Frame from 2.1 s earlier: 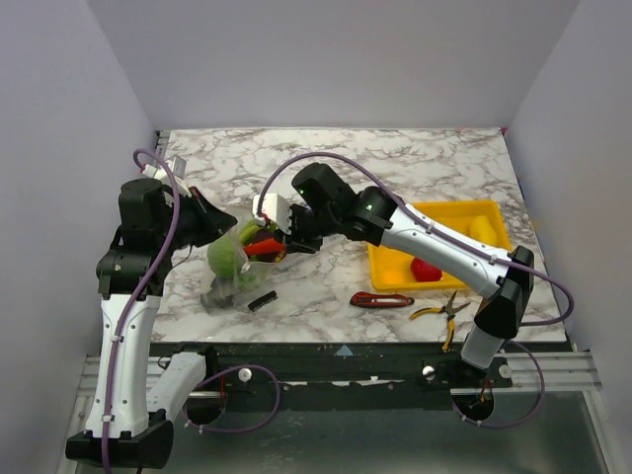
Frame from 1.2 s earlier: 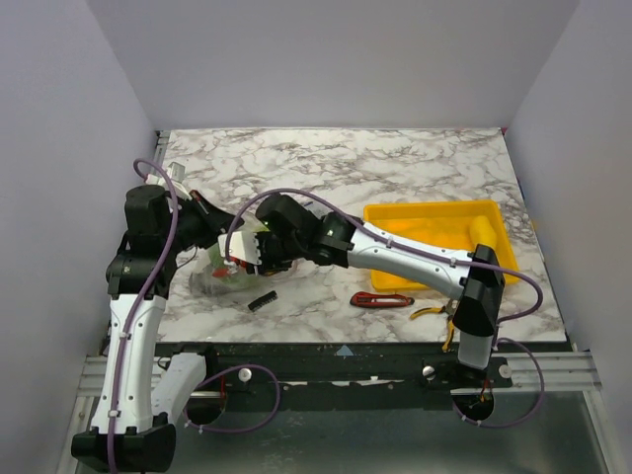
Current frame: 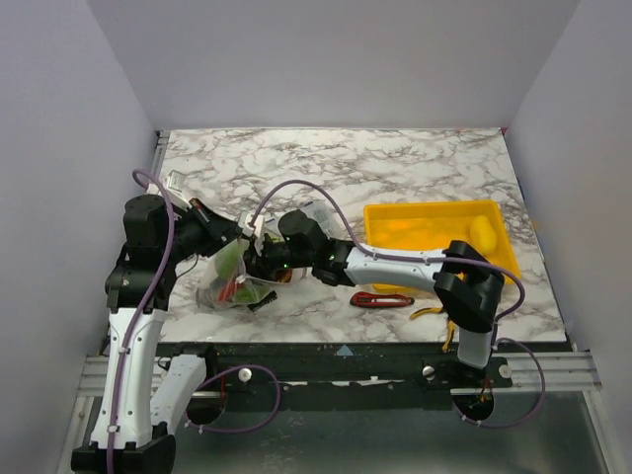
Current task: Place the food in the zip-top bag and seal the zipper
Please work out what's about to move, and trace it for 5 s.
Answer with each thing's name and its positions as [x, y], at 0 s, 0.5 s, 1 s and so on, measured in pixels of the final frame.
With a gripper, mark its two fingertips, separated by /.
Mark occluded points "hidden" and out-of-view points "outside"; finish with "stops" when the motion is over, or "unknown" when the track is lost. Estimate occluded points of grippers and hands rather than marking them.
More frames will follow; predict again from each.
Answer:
red tomato: hidden hidden hidden [426, 269] [426, 269] [401, 252] [301, 221] [254, 233] [256, 243] [257, 247] [239, 240]
dark purple round fruit: [278, 268] [269, 257] [264, 246] stops
leafy green celery: [254, 273] [250, 263] [251, 252] stops
robot's left gripper: [246, 225]/[247, 225] [235, 222]/[235, 222] [229, 218]/[230, 218] [229, 216]/[230, 216] [230, 216]/[231, 216] [230, 216]/[230, 216] [229, 218]/[230, 217] stops
robot's right gripper: [234, 278]/[236, 269] [242, 265]/[259, 238] [348, 213]/[384, 203] [412, 239]/[446, 251] [412, 261]/[444, 271] [404, 241]/[427, 247] [283, 220]/[298, 209] [239, 237]/[255, 225] [229, 234]/[253, 219] [275, 232]/[292, 224] [244, 244]/[253, 239]

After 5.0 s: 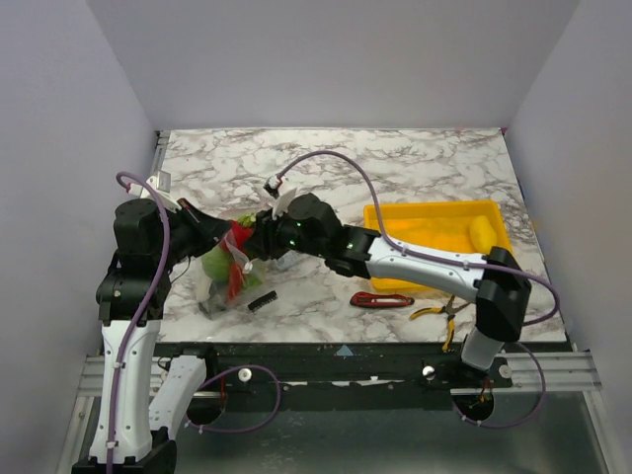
clear zip-top bag: [238, 260] [238, 261] [232, 249] [230, 248] [227, 250] [241, 254] [266, 260] [292, 265] [318, 268] [311, 269] [316, 263]
orange carrot: [235, 280] [230, 285] [232, 274] [235, 272] [234, 273] [246, 278] [267, 287] [288, 295] [313, 301] [306, 307] [316, 302]
red tomato: [239, 240] [233, 246] [221, 235] [218, 236] [215, 240] [233, 243] [265, 246] [294, 250] [315, 257] [302, 263] [299, 263]
round green cabbage: [219, 263] [217, 266] [211, 261] [210, 263] [209, 268] [223, 269] [248, 269] [273, 270] [302, 280] [292, 284] hidden
dark purple round fruit: [261, 247] [262, 249] [247, 228] [243, 225] [235, 225] [254, 230] [288, 239] [320, 248] [340, 254] [329, 260] [326, 255]
leafy green celery: [250, 253] [248, 259] [240, 242] [236, 240] [230, 244] [248, 249] [278, 256] [308, 263] [332, 269] [324, 273] [326, 270]
grey toy fish: [214, 298] [213, 302] [221, 297] [226, 300] [228, 303] [236, 305] [250, 306] [267, 308] [296, 314] [290, 316] [312, 309]
robot's left gripper: [230, 222]/[230, 221] [223, 222]/[224, 222] [207, 216]/[208, 215] [209, 215]/[210, 214] [204, 219]/[204, 218] [226, 202]/[226, 202] [256, 201]/[256, 201] [287, 224]/[287, 224] [308, 235]/[309, 235] [312, 251]/[313, 251] [303, 248]/[308, 249]
robot's right gripper: [243, 244]/[251, 238] [244, 233]/[266, 220] [245, 273]/[265, 251] [227, 250]/[248, 235] [227, 235]/[237, 229] [226, 239]/[251, 222] [313, 213]/[351, 201] [331, 247]/[365, 237] [356, 246]/[356, 246] [333, 248]/[333, 248] [323, 241]/[323, 241]

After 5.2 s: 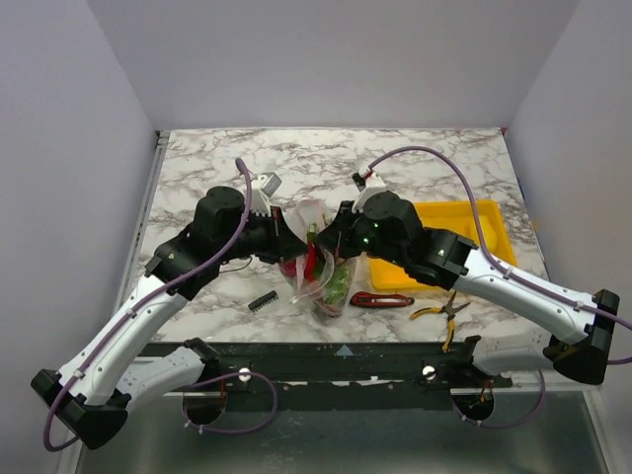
clear zip-top bag: [320, 261] [319, 262] [312, 259] [303, 267] [315, 275] [312, 273] [302, 272] stops
orange carrot: [322, 299] hidden [317, 304] [302, 310] [313, 322] [314, 319] [299, 309] [295, 307] [295, 307] [293, 309] [289, 313]
red tomato: [299, 263] [307, 272] [299, 264] [287, 280] [299, 283] [301, 277] [291, 278] stops
dark purple round fruit: [326, 253] [325, 245] [321, 241] [315, 251] [324, 259] [319, 253] [315, 257] hidden hidden hidden hidden
leafy green celery: [329, 269] [330, 264] [322, 257] [311, 263] [322, 274] [321, 272] [311, 271] [309, 273] [308, 276] [307, 279] [306, 283]
grey toy fish: [324, 306] hidden [311, 311] [289, 316] [309, 330] [306, 327] [291, 315] [287, 312] stops
robot's left gripper: [309, 248]/[310, 248] [315, 252]/[316, 252] [300, 255]/[301, 255] [302, 256]/[302, 256] [299, 237]/[299, 237] [307, 247]/[307, 247] [310, 252]/[315, 253] [304, 251]/[327, 261] [308, 250]/[309, 250] [301, 252]/[302, 252] [304, 263]/[305, 264]
robot's right gripper: [315, 238]/[315, 238] [314, 227]/[314, 227] [325, 247]/[325, 247] [321, 243]/[321, 243] [329, 230]/[329, 230] [323, 239]/[323, 239] [315, 240]/[315, 240] [311, 236]/[311, 236] [307, 232]/[312, 237] [335, 219]/[359, 196] [335, 234]/[333, 209]

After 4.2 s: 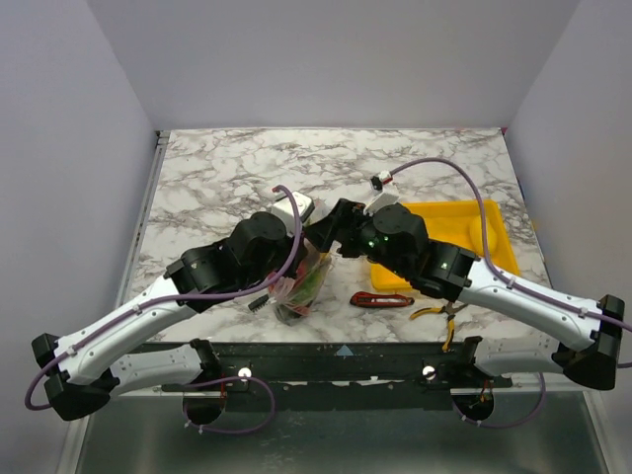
clear zip-top bag: [300, 274] [301, 275] [302, 276] [302, 276] [304, 275] [317, 264] [315, 267] [314, 269] [313, 272] [312, 276] [311, 280]
orange carrot: [295, 307] [292, 311] [288, 314] [284, 318] [283, 313] [287, 301] [288, 303] [286, 305] [283, 306] stops
red tomato: [287, 279] [287, 280] [287, 280] [287, 280] [290, 271] [302, 250] [302, 254] [302, 256] [301, 259] [301, 261] [301, 265]
dark purple round fruit: hidden hidden hidden [321, 267] [324, 261] [336, 258] [337, 262] [336, 265] [335, 268] [335, 271] [335, 275]
grey toy fish: [286, 311] [284, 313] [282, 315] [279, 317] [278, 314] [286, 304] [284, 305] [281, 306] [277, 307] [274, 308] [273, 310]
robot's left gripper: [306, 249]/[306, 250] [304, 257]/[304, 258] [305, 265]/[306, 266] [306, 265]/[306, 266] [275, 232]/[301, 250] [244, 246]/[272, 261] [269, 249]/[292, 270] [278, 260]/[291, 274] [282, 262]/[284, 264] [288, 263]/[289, 265] [287, 266]/[289, 268]
robot's right gripper: [305, 228]/[331, 230] [344, 223]/[356, 195] [326, 245]/[319, 218] [322, 241]/[319, 232] [330, 230]/[330, 230] [348, 226]/[348, 226] [348, 231]/[348, 231] [348, 233]/[348, 233] [346, 233]/[356, 216] [320, 255]/[321, 216] [290, 271]/[283, 238]

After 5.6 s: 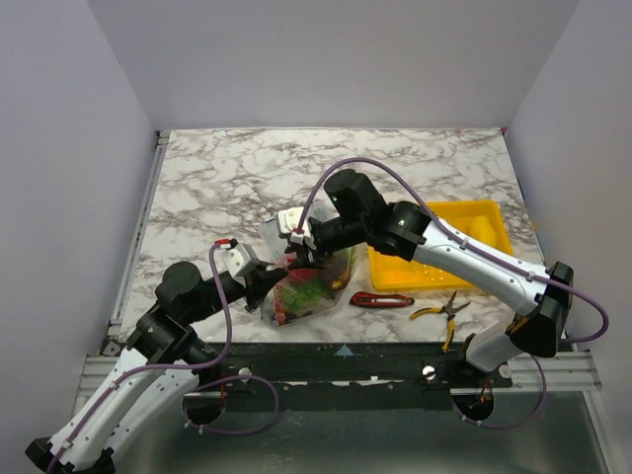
dark purple round fruit: [335, 275] [336, 278] [339, 283] stops
robot's left gripper: [287, 268]/[289, 271] [264, 252]/[285, 284] [248, 241]/[269, 265] [268, 256]/[278, 277] [280, 259]/[285, 272] [284, 262]/[285, 265] [286, 262]/[287, 265] [288, 272]/[289, 275] [289, 271]/[290, 274] [291, 265]/[292, 268] [285, 260]/[286, 262]
robot's right gripper: [288, 267]/[285, 255] [288, 263]/[288, 263] [296, 269]/[296, 269] [297, 268]/[297, 268] [298, 268]/[298, 268] [298, 269]/[298, 269] [297, 271]/[297, 271] [296, 273]/[295, 265] stops

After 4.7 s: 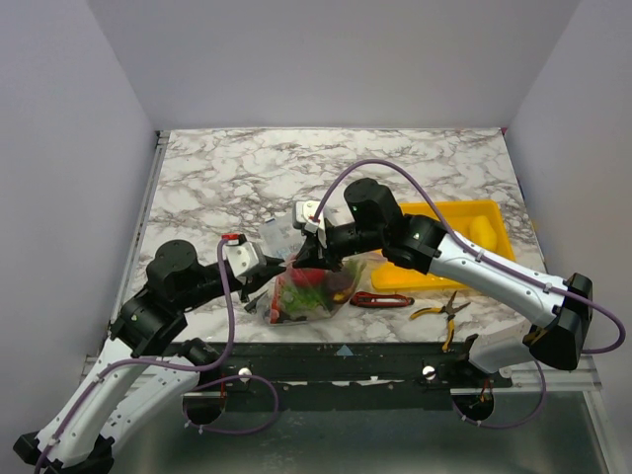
robot's left gripper: [285, 262]/[287, 265] [286, 259]/[288, 262] [277, 255]/[288, 279] [277, 255]/[284, 269] [287, 261]/[288, 265] [296, 261]/[297, 265] [265, 253]/[282, 292] [280, 262]/[289, 283] [288, 267]/[291, 274] stops
robot's right gripper: [292, 265]/[292, 265] [292, 266]/[292, 266] [290, 268]/[290, 268] [290, 268]/[290, 268] [290, 268]/[290, 268] [291, 268]/[291, 268] [298, 275]/[298, 275] [298, 275]/[298, 275] [296, 274]/[296, 274] [297, 279]/[296, 269] [290, 271]/[289, 262]

